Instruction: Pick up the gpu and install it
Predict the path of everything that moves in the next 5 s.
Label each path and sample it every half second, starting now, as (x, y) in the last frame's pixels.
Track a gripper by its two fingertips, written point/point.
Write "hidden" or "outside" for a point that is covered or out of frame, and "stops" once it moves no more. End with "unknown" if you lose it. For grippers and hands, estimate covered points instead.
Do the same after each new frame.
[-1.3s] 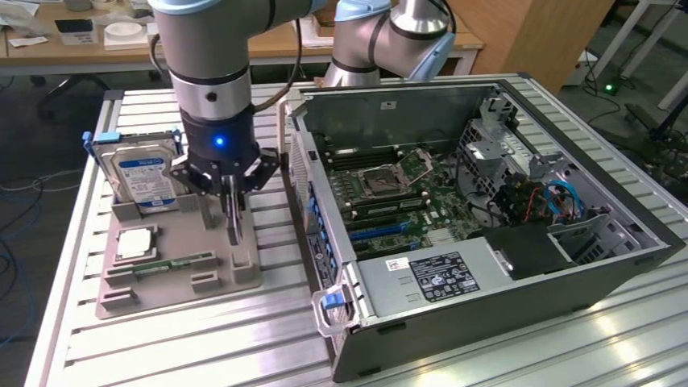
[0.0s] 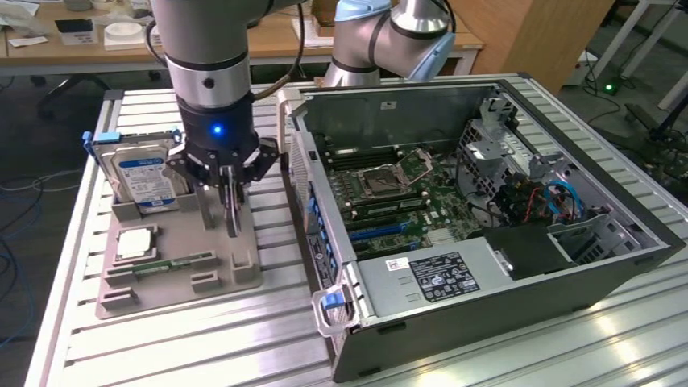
graphics card: (230, 199) (229, 195) (228, 192) (228, 188) (227, 185) (227, 181) (227, 177) (226, 173) (225, 170) stops
gripper: (239, 199)/(225, 201) (238, 196)/(224, 197) (238, 193)/(224, 194) (237, 190)/(223, 191) (237, 186)/(223, 187) (236, 182)/(222, 183) (236, 179)/(221, 180) (235, 176)/(221, 177) (235, 173)/(220, 174) stops

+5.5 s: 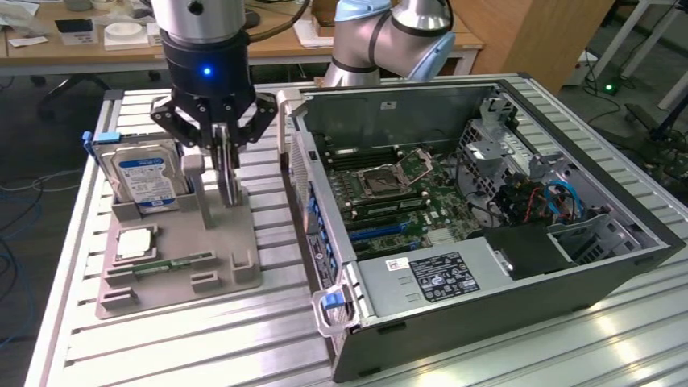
graphics card: (224, 161) (223, 157) (222, 152) (221, 148) (221, 147) (221, 145) (220, 143) (220, 135) (218, 126) (216, 117) (215, 108)
gripper: (234, 165)/(219, 166) (233, 161)/(218, 162) (232, 155)/(217, 156) (232, 152)/(216, 153) (232, 151)/(216, 152) (232, 151)/(216, 152) (231, 149)/(215, 150) (230, 142)/(214, 143) (229, 133)/(213, 134) (228, 124)/(211, 125) (226, 116)/(210, 117)

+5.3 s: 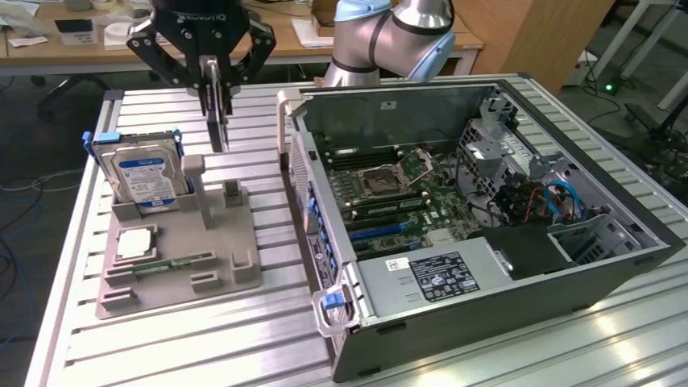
graphics card: (215, 102) (214, 100) (215, 99) (218, 99) (221, 99) (224, 99) (228, 99) (231, 98) (235, 98) (238, 98) (241, 98)
gripper: (226, 111)/(209, 112) (225, 108)/(208, 109) (226, 108)/(209, 109) (229, 108)/(212, 108) (231, 107)/(214, 108) (234, 107)/(217, 108) (237, 107)/(220, 108) (239, 107)/(223, 108) (242, 107)/(226, 107) (246, 106)/(229, 107) (248, 106)/(232, 107)

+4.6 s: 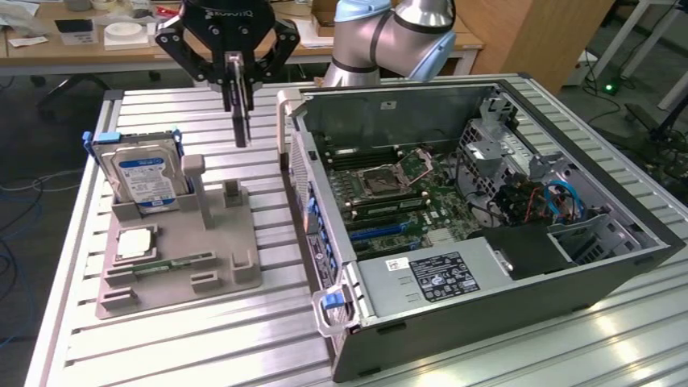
graphics card: (239, 98) (241, 98) (244, 98) (248, 98) (251, 97) (254, 97) (257, 97) (259, 96) (261, 96) stops
gripper: (246, 106)/(230, 107) (249, 106)/(232, 107) (252, 106)/(235, 107) (254, 106)/(238, 107) (257, 106)/(241, 106) (260, 105)/(244, 106) (263, 105)/(246, 106) (265, 105)/(248, 106) stops

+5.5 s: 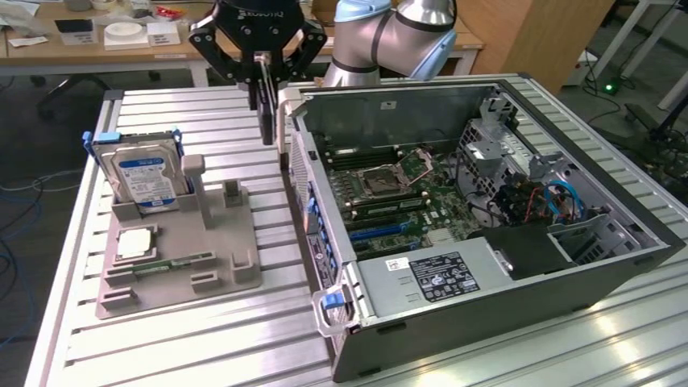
graphics card: (267, 96) (268, 96) (270, 96) (271, 96) (274, 95) (277, 95) (280, 95) (283, 95) (286, 95) (289, 95) (294, 95)
gripper: (271, 105)/(255, 106) (272, 105)/(256, 106) (273, 105)/(257, 106) (275, 105)/(259, 105) (276, 105)/(261, 105) (279, 104)/(263, 105) (282, 104)/(267, 105) (285, 104)/(269, 105) (288, 104)/(272, 105) (291, 104)/(275, 104) (295, 103)/(279, 104)

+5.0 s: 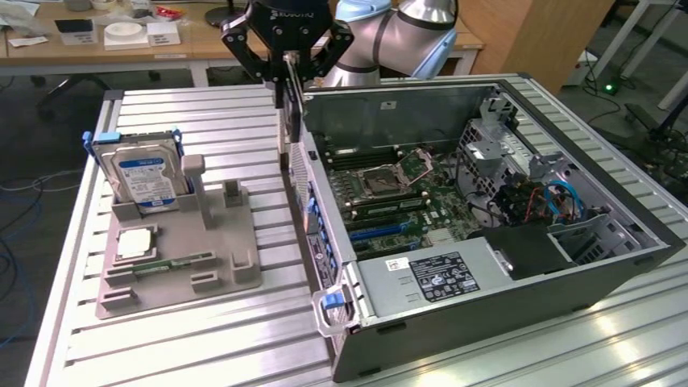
graphics card: (294, 95) (300, 95) (308, 94) (318, 94) (323, 93) (327, 93) (332, 93) (337, 92) stops
gripper: (295, 103)/(279, 104) (299, 103)/(284, 104) (307, 102)/(292, 103) (316, 102)/(301, 103) (323, 101)/(308, 102) (328, 101)/(314, 102) (332, 101)/(318, 101) (334, 101)/(320, 101) stops

